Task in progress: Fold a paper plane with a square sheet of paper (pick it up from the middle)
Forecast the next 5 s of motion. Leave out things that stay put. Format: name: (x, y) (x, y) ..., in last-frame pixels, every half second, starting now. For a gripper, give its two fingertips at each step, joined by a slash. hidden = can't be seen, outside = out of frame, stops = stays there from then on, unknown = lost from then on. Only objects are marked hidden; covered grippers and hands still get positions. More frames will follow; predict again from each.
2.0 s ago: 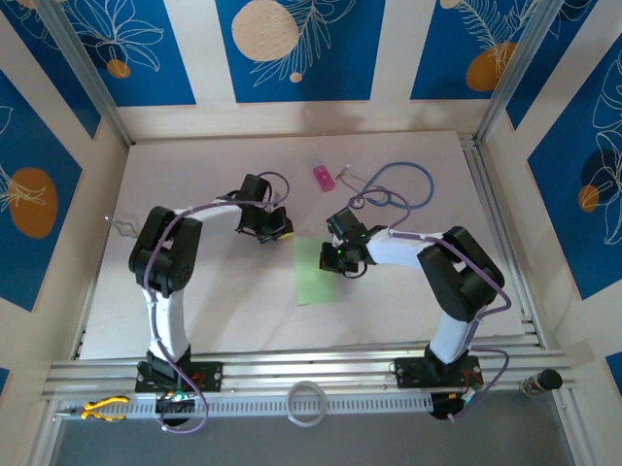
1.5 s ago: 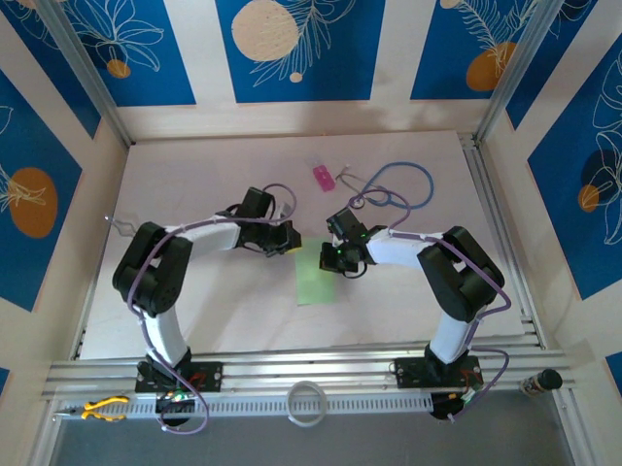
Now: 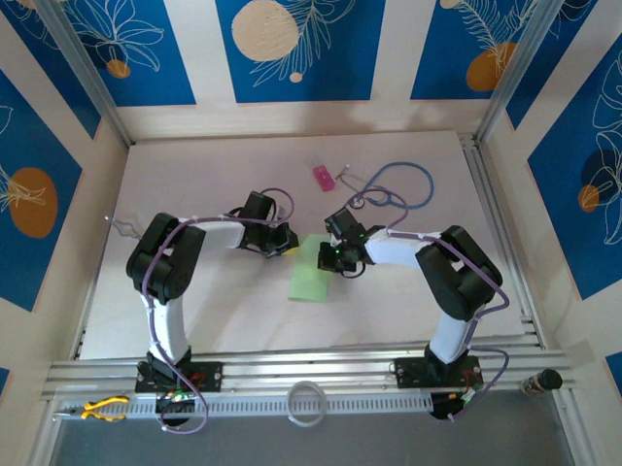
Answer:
robot's left gripper: (295, 248)/(297, 246) (287, 248)/(290, 246) (304, 269)/(307, 268) (301, 278)/(304, 277) (305, 249)/(308, 248) (300, 248)/(303, 246) stops
robot's right gripper: (324, 266)/(324, 266) (323, 266)/(324, 266) (323, 266)/(324, 266) (322, 266)/(323, 266) (334, 271)/(344, 275) (327, 291)/(337, 296) (327, 295)/(338, 300) (326, 295)/(335, 300) (321, 292)/(329, 297) (326, 295)/(336, 300) (324, 298)/(335, 303)

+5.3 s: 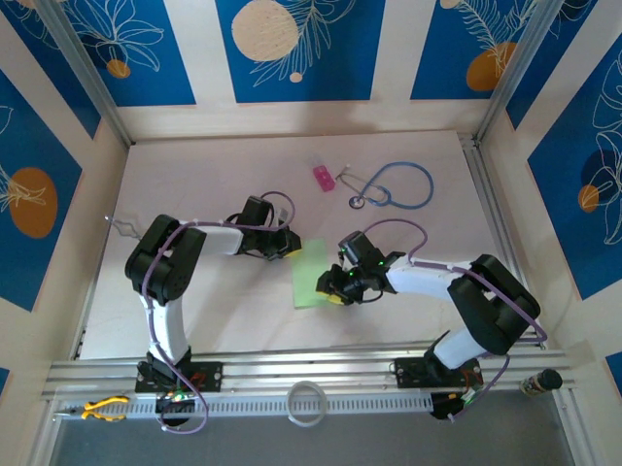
robot's left gripper: (298, 250)/(301, 248) (298, 250)/(301, 248) (298, 250)/(301, 248) (298, 250)/(301, 248) (298, 250)/(301, 248) (298, 250)/(301, 248) (298, 250)/(301, 248) (298, 250)/(301, 248) (299, 250)/(302, 248) (297, 246)/(304, 242) (288, 239)/(299, 236)
robot's right gripper: (319, 291)/(329, 296) (324, 293)/(334, 298) (324, 295)/(334, 300) (318, 288)/(328, 294) (322, 286)/(333, 292) (325, 297)/(335, 302) (318, 284)/(328, 290) (314, 273)/(325, 278) (315, 267)/(322, 271) (319, 275)/(322, 277) (327, 271)/(329, 272)

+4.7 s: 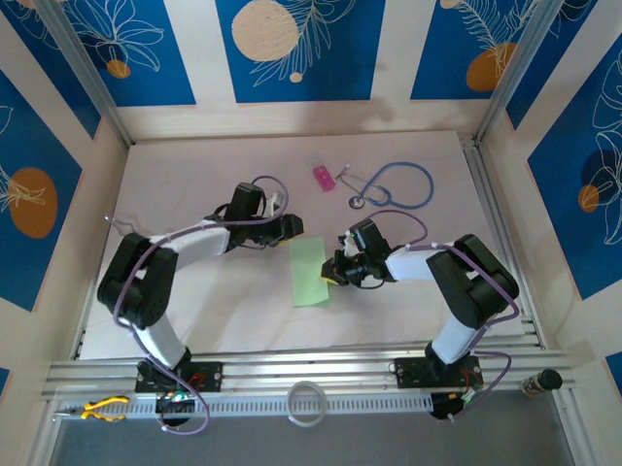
light green folded paper: (309, 272) (317, 265) (317, 265) (317, 266) (318, 266) (321, 265) stops
robot's left gripper: (293, 236)/(304, 231) (295, 252)/(307, 255) (318, 281)/(327, 298) (321, 282)/(330, 300) (323, 280)/(328, 290) (324, 286)/(324, 287) (325, 274)/(326, 274) (328, 276)/(328, 276) (327, 277)/(328, 277) (331, 276)/(332, 276) (333, 273)/(333, 273)
robot's right gripper: (322, 275)/(323, 276) (328, 270)/(330, 271) (327, 271)/(328, 272) (326, 270)/(327, 271) (327, 270)/(328, 271) (327, 269)/(329, 271) (344, 264)/(350, 269) (340, 284)/(341, 284) (336, 291)/(336, 291) (343, 287)/(343, 288) (339, 284)/(339, 285)

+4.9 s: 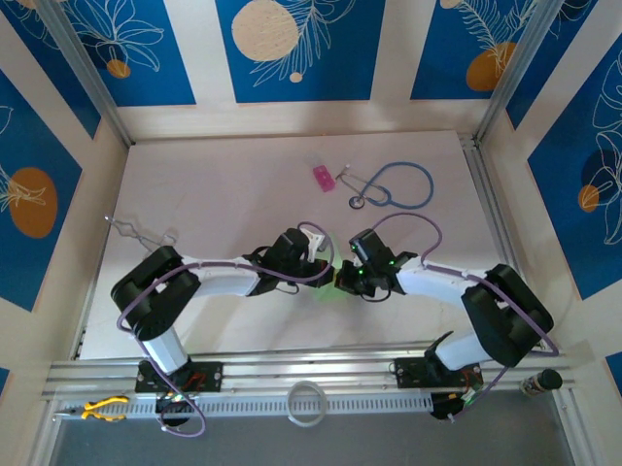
robot's left gripper: (333, 273)/(333, 273) (329, 273)/(330, 273) (323, 271)/(323, 271) (318, 268)/(318, 269) stops
robot's right gripper: (339, 284)/(339, 284) (342, 286)/(343, 286) (341, 286)/(341, 286) (341, 286)/(341, 286) (341, 286)/(341, 286) (341, 286)/(341, 286) (341, 286)/(341, 286) (341, 286)/(341, 286) (341, 286)/(341, 286) (335, 274)/(335, 275) (325, 273)/(325, 273)

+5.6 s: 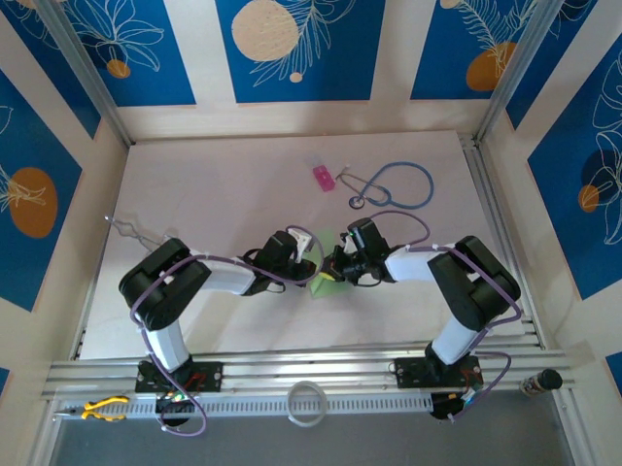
robot's left gripper: (313, 268)/(313, 268) (313, 268)/(313, 268) (312, 268)/(313, 268) (312, 268)/(313, 268) (312, 268)/(313, 268) (313, 268)/(313, 268) (312, 268)/(313, 268) (312, 268)/(313, 268) (312, 268)/(313, 268) (301, 257)/(310, 258) (318, 267)/(319, 267)
robot's right gripper: (320, 271)/(320, 271) (321, 275)/(321, 275) (324, 265)/(325, 266) (327, 265)/(328, 266) (331, 255)/(331, 256) (336, 256)/(336, 256) (338, 255)/(338, 255) (327, 260)/(327, 260) (326, 267)/(327, 267) stops

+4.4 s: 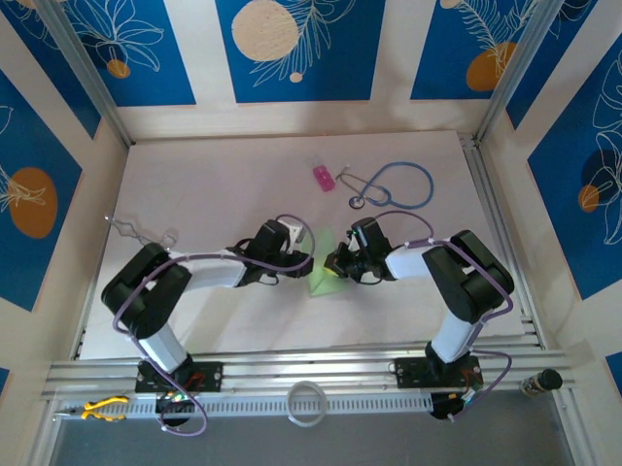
robot's left gripper: (301, 261)/(311, 263) (316, 263)/(317, 263) (322, 282)/(322, 282) (324, 283)/(324, 283) (320, 290)/(320, 290) (315, 293)/(316, 293) (307, 300)/(308, 300) (319, 280)/(320, 280) (315, 287)/(316, 287) stops
robot's right gripper: (325, 267)/(326, 267) (326, 268)/(327, 268) (326, 268)/(327, 268) (326, 268)/(327, 268) (327, 268)/(327, 269) (326, 269)/(327, 269) (326, 270)/(326, 270) (326, 270)/(326, 270) (328, 271)/(328, 271) (321, 274)/(321, 274) (340, 260)/(341, 260)

